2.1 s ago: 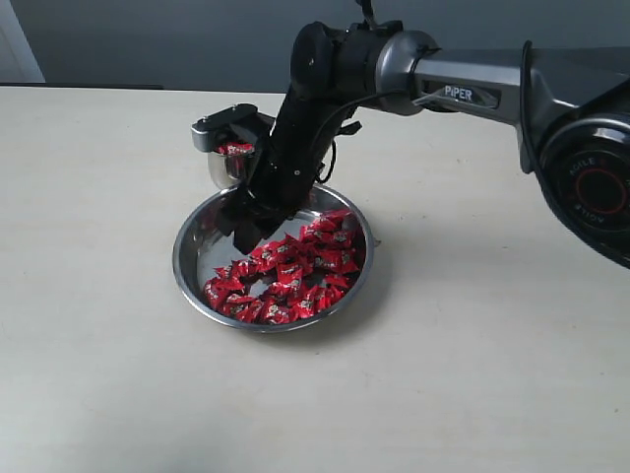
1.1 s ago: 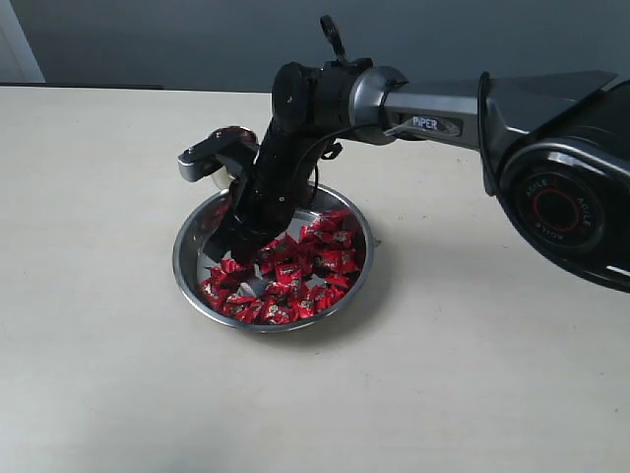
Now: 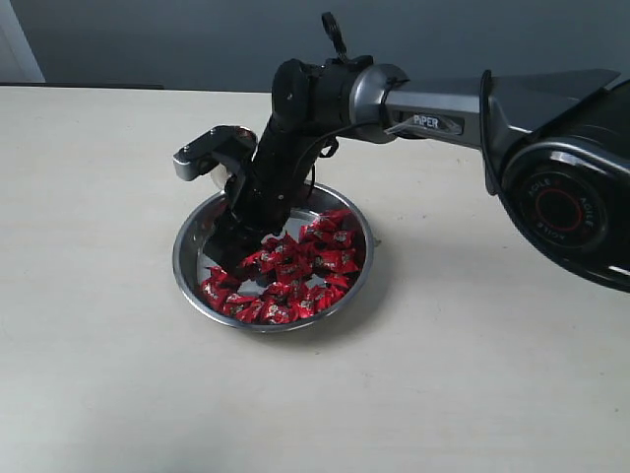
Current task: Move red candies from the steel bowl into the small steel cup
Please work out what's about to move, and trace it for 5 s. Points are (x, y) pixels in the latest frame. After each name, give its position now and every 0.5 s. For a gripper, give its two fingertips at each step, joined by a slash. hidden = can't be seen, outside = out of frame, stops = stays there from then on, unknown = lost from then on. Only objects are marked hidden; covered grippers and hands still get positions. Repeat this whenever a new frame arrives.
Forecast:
red wrapped candy: hidden (231, 266) (224, 240) (220, 215) hidden hidden hidden (229, 139) stops
red wrapped candy: (282, 246) (282, 246) (282, 246) (282, 246) (282, 246) (282, 246) (282, 246) (272, 241) (262, 232) hidden hidden
robot's right gripper: (217, 272)/(239, 250) (221, 277)/(239, 259) (224, 255)/(224, 255) (214, 174)/(214, 174) (232, 115)/(232, 115) (225, 157)/(243, 146) (252, 234)/(272, 215) (268, 249)/(270, 247) (258, 223)/(259, 222) (226, 135)/(226, 135) (224, 111)/(225, 111)

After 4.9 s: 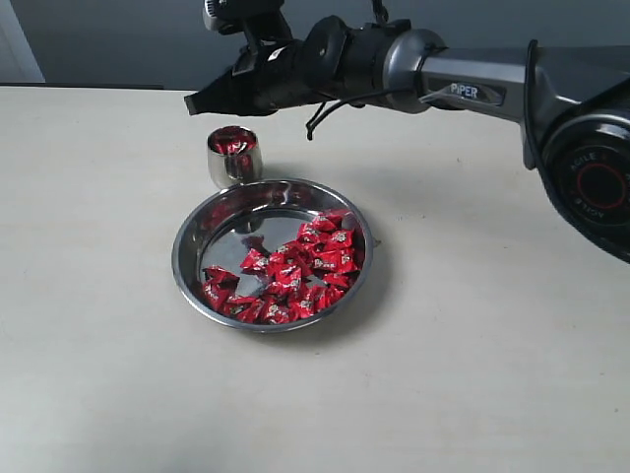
red wrapped candy: (220, 275) (220, 275) (220, 275) (221, 276) (222, 278) (210, 274) (201, 270) hidden hidden hidden hidden
robot's right gripper: (222, 98)/(223, 98) (223, 122)/(227, 121) (214, 123)/(227, 119) (209, 217)/(219, 210) (202, 270)/(228, 254) (184, 287)/(201, 274) (188, 237)/(192, 234) (197, 122)/(201, 118) (233, 111)/(237, 109) (235, 132)/(239, 131) (234, 137)/(238, 135)

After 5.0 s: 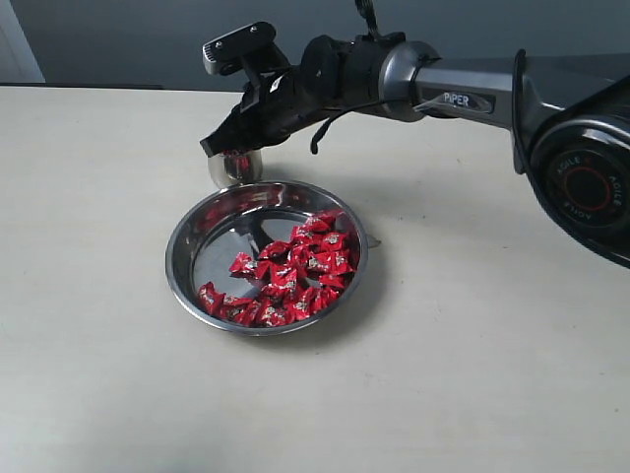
red wrapped candy: (277, 250) (277, 250) (277, 250) (277, 250) (277, 250) (277, 250) (277, 250) (273, 251) (245, 204) hidden hidden
robot's right gripper: (234, 137)/(238, 135) (223, 140)/(247, 129) (215, 120)/(240, 111) (207, 118)/(233, 110) (225, 200)/(244, 190) (248, 248)/(266, 236) (254, 250)/(271, 238) (259, 264)/(274, 253) (244, 212)/(255, 205) (220, 112)/(233, 106) (225, 125)/(237, 120)

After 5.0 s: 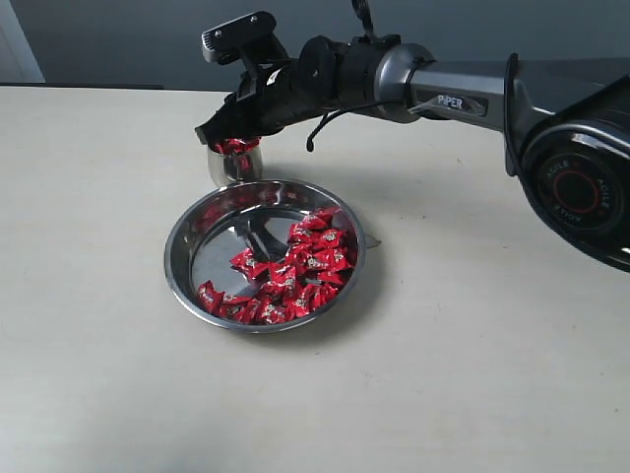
robot's right gripper: (225, 125)/(237, 120) (220, 122)/(233, 118) (206, 132)/(219, 128) (207, 133)/(220, 129) (206, 132)/(222, 127) (202, 110)/(218, 105) (195, 137)/(210, 129) (228, 209)/(241, 199) (229, 267)/(251, 250) (231, 275)/(248, 262) (225, 245)/(237, 235)

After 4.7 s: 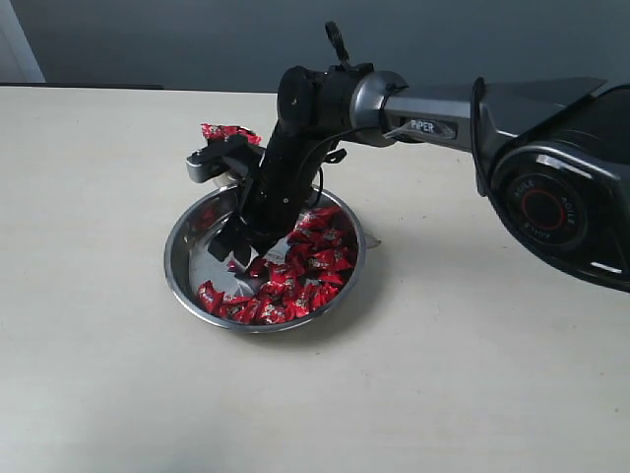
robot's right gripper: (233, 272)/(245, 263) (217, 194)/(230, 184) (203, 102)/(217, 92) (228, 99)/(242, 90) (224, 119)/(238, 111) (215, 120)/(229, 112) (215, 120)/(229, 113) (216, 125)/(229, 117) (209, 128)/(235, 114) stops

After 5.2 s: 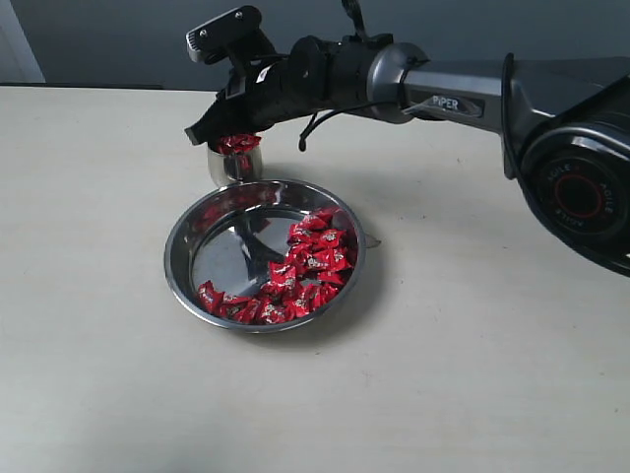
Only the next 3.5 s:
robot's right gripper: (218, 115)/(223, 112) (232, 59)/(232, 59) (356, 115)/(356, 114) (538, 71)/(538, 71) outside outside outside outside

